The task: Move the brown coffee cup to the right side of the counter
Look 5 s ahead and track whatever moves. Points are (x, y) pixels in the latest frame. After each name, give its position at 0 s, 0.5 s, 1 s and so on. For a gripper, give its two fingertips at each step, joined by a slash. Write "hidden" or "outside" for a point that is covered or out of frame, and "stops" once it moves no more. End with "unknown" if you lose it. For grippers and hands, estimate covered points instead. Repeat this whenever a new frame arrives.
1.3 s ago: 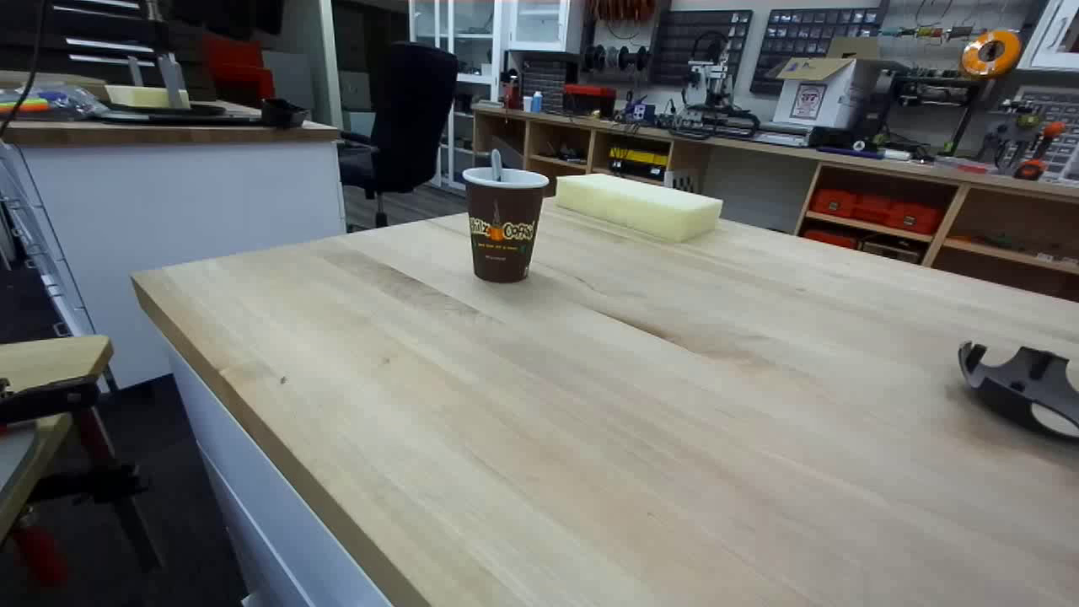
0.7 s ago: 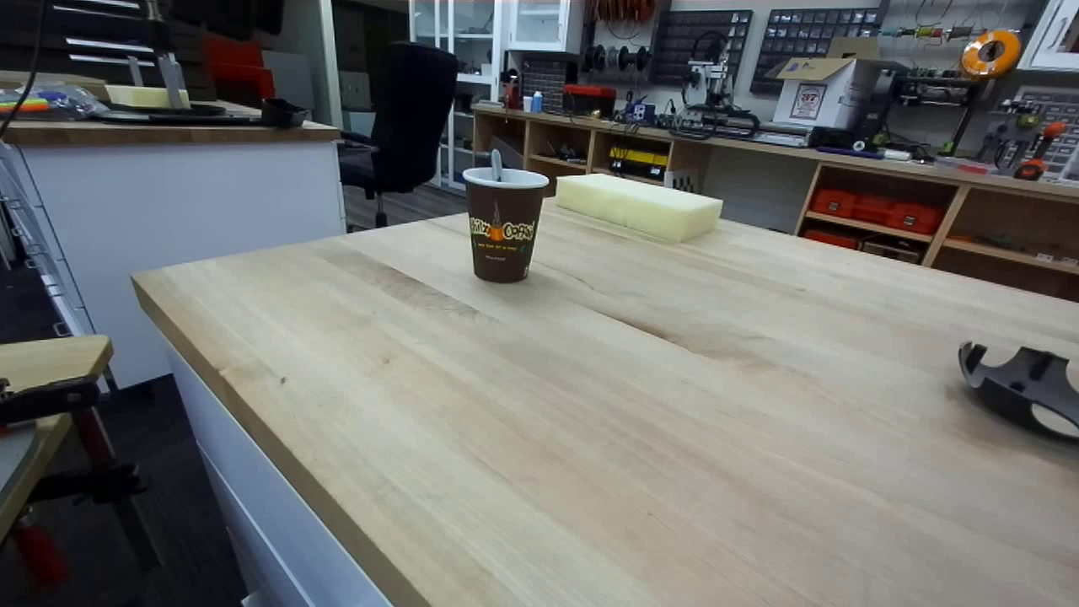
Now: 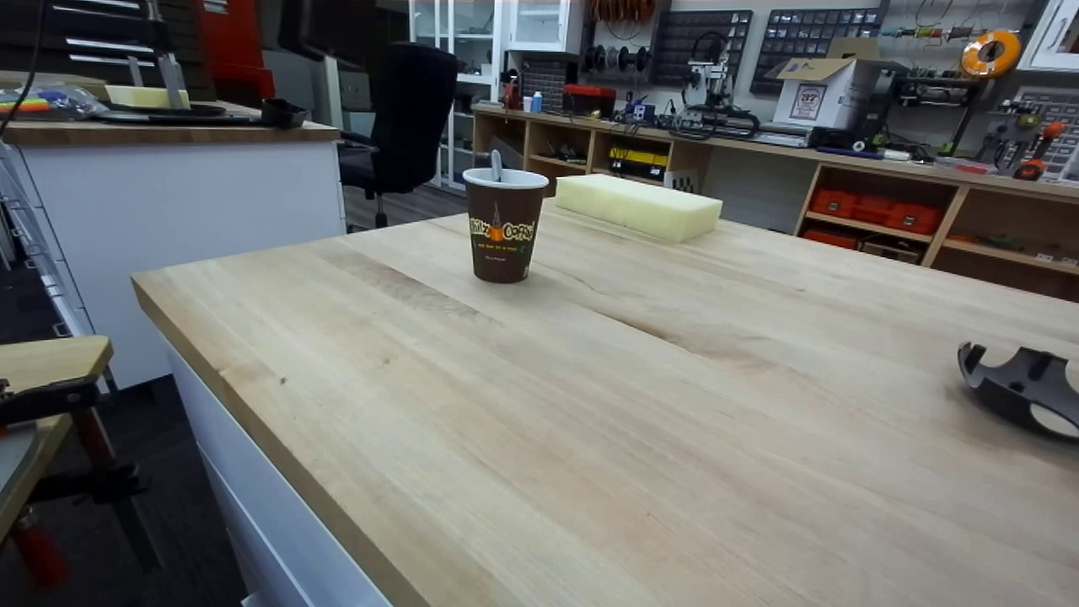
brown paper coffee cup: (502, 224) (502, 224) (502, 224) (502, 224) (502, 224) (502, 224) (502, 224) (500, 223) (505, 214) (525, 194) (558, 170)
gray marker pen: (502, 211) (502, 211) (502, 211) (502, 211) (502, 211) (502, 211) (502, 211) (500, 210) (503, 200) (518, 179) (543, 150)
black two-finger gripper: outside (463, 76)/(570, 50) (566, 79)/(675, 49) (558, 95)/(656, 81) (527, 131)/(611, 133) (496, 168)/(566, 185) (499, 187)/(552, 206) (512, 195)/(536, 205) (528, 184)/(534, 189) (550, 160)/(558, 165) (588, 128)/(597, 132)

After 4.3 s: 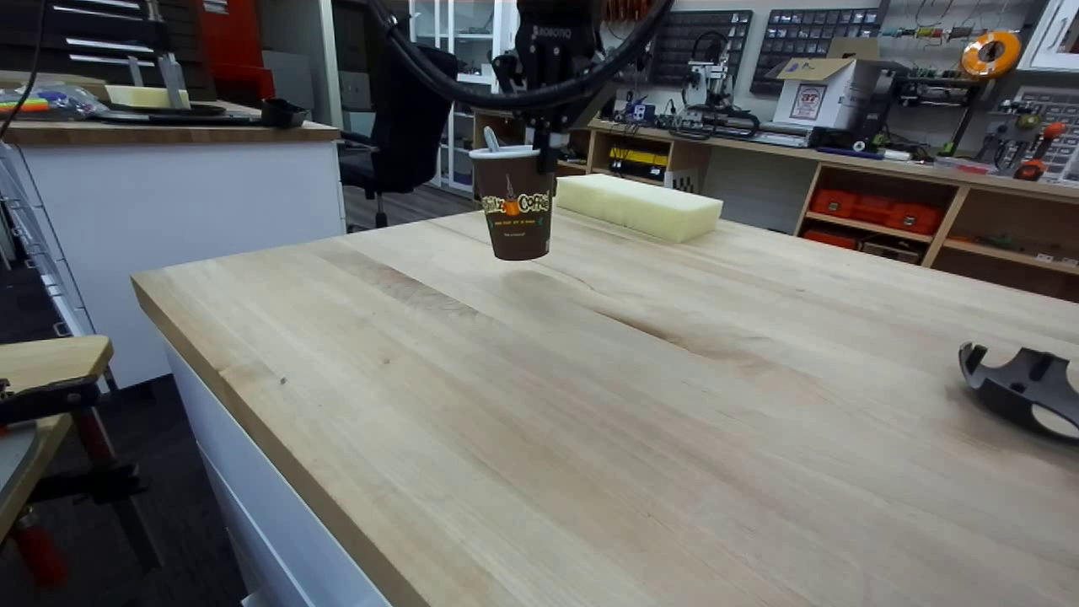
brown paper coffee cup: (514, 202) (547, 178) (580, 153) (625, 168) (676, 208) (728, 249) (791, 265) (801, 291) (809, 324) (819, 351) (828, 378)
gray marker pen: (509, 189) (534, 160) (560, 131) (603, 144) (658, 184) (713, 225) (762, 241) (774, 267) (782, 302) (791, 327) (800, 352)
black two-finger gripper: (538, 170)/(545, 175) (576, 139)/(584, 143) (614, 107)/(623, 111) (669, 118)/(683, 122) (737, 157)/(755, 164) (805, 196)/(828, 205) (877, 211)/(904, 221) (887, 242)/(914, 254) (895, 285)/(922, 297) (874, 276)/(963, 308) (853, 267)/(1003, 320)

